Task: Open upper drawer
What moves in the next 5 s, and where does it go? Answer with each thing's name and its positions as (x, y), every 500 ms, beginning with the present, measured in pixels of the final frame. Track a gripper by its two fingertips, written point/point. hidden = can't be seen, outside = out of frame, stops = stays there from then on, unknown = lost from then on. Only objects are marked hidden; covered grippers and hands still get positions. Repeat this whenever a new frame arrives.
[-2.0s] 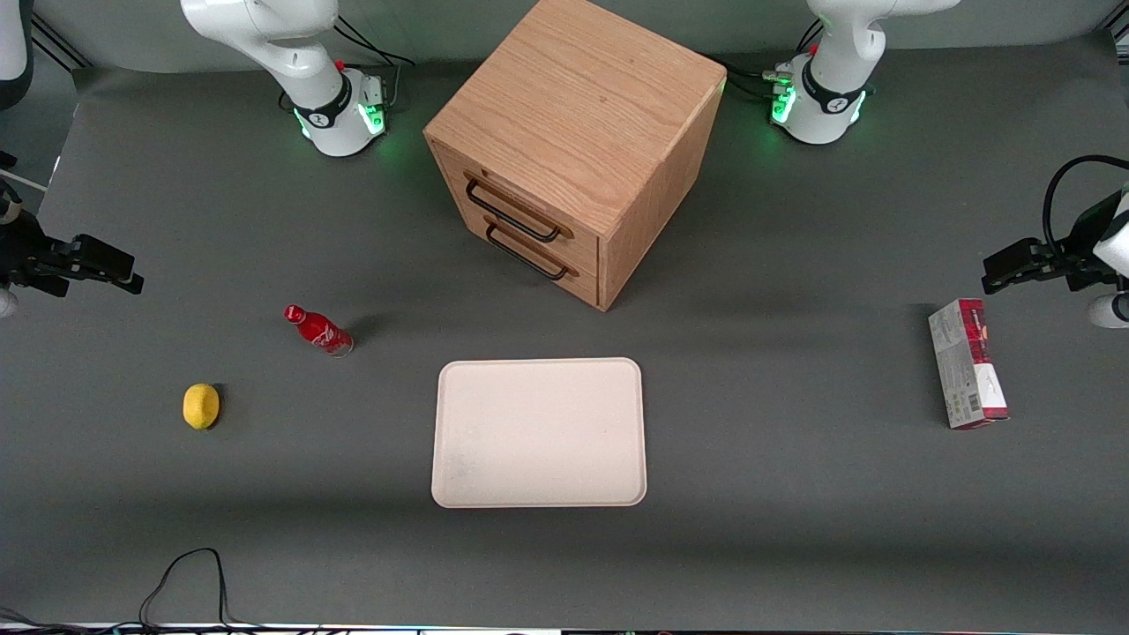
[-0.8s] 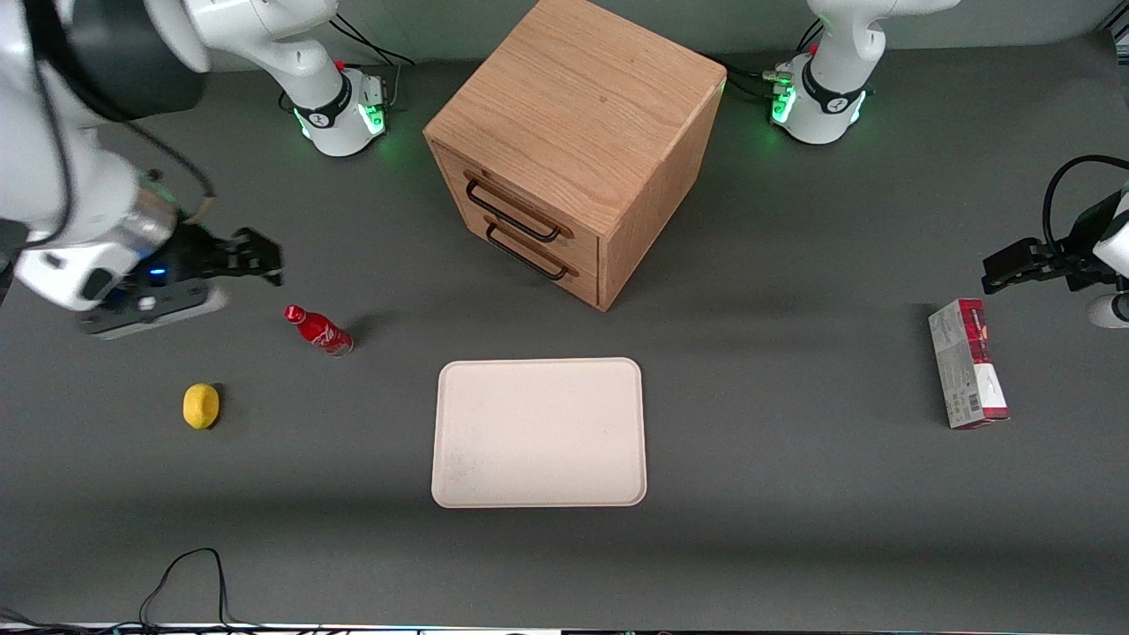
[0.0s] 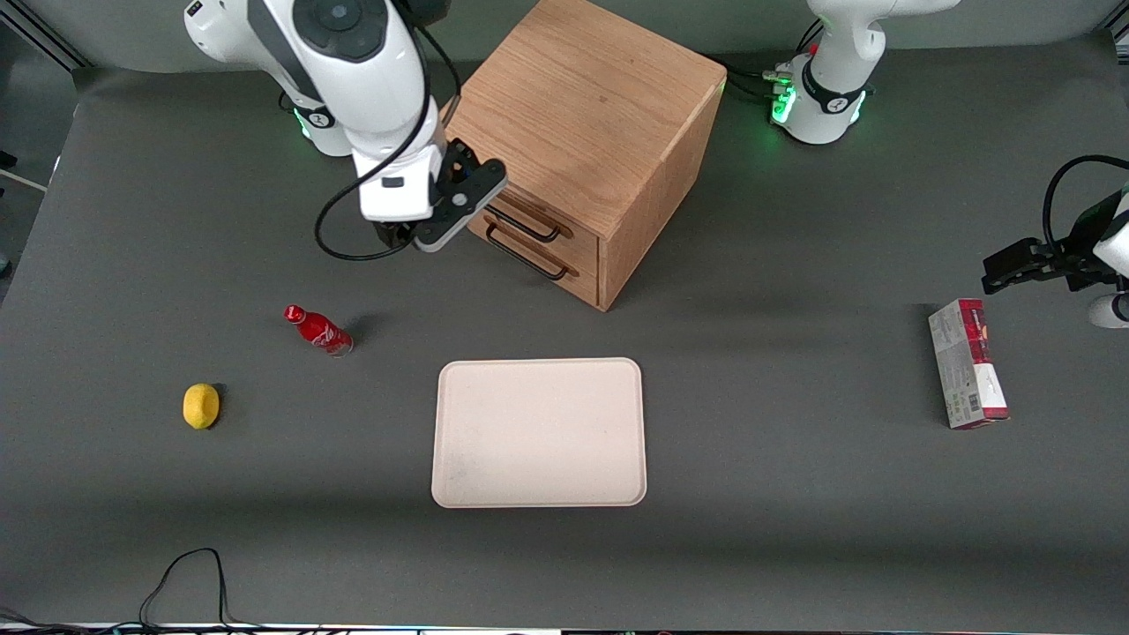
wooden upper drawer with black handle: (563, 157) (563, 157) (563, 157) (563, 157) (563, 157) (563, 157) (563, 157) (563, 157) (563, 157) (553, 169) (542, 185)
gripper: (416, 244)/(463, 200) (446, 234)/(485, 185) (454, 239)/(490, 188) (469, 257)/(502, 210) (479, 255)/(511, 208) (480, 260)/(511, 215) (479, 262)/(511, 218) (481, 265)/(512, 222) (481, 265)/(512, 222) (470, 277)/(502, 233) (456, 294)/(489, 251)

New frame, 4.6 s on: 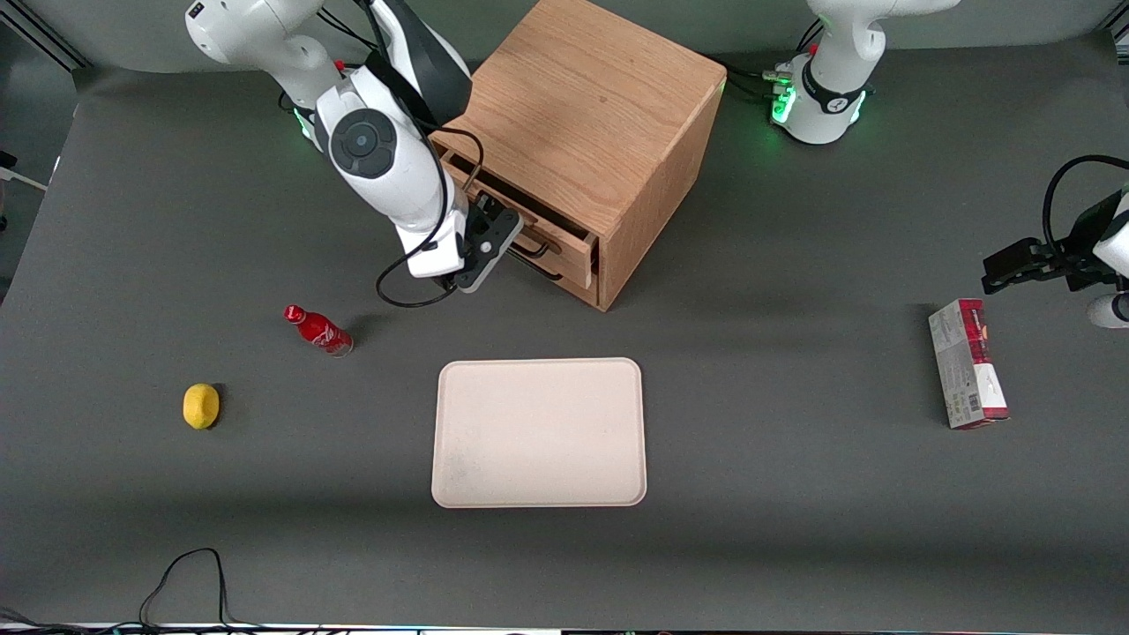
wooden upper drawer with black handle: (552, 171) (541, 187) (529, 202) (515, 221) (500, 239) (484, 261) (480, 265) stops
gripper: (467, 280)/(499, 236) (454, 297)/(488, 253) (441, 318)/(477, 275) (425, 335)/(462, 292) (400, 350)/(438, 309) (380, 373)/(420, 330) (364, 390)/(405, 349) (357, 387)/(399, 344) (301, 393)/(351, 347) (196, 357)/(259, 327) (130, 333)/(199, 318)

